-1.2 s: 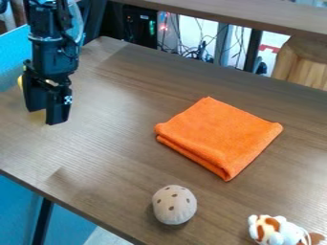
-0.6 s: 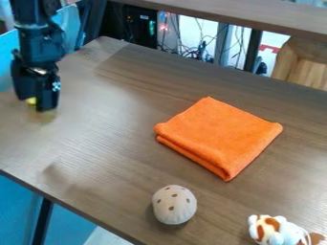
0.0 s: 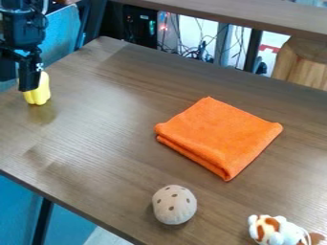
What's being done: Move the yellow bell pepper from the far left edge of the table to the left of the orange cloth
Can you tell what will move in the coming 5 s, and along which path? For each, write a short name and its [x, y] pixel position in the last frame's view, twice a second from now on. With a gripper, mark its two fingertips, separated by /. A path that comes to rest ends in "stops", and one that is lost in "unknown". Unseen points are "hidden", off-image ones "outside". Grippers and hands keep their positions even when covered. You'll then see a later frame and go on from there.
yellow bell pepper: [35, 87] [35, 87] [35, 87] [35, 87] [35, 88] [34, 90] [41, 97] [57, 114] [73, 130] [86, 144] [83, 149]
black robot gripper: [7, 79]/[28, 89] [7, 68]/[28, 77] [8, 63]/[27, 74] [15, 65]/[34, 75] [21, 69]/[35, 76] [26, 72]/[33, 76] [35, 81]/[39, 83] [51, 97]/[55, 99] [68, 113]/[72, 115] [82, 122]/[88, 126] [89, 103]/[103, 116]

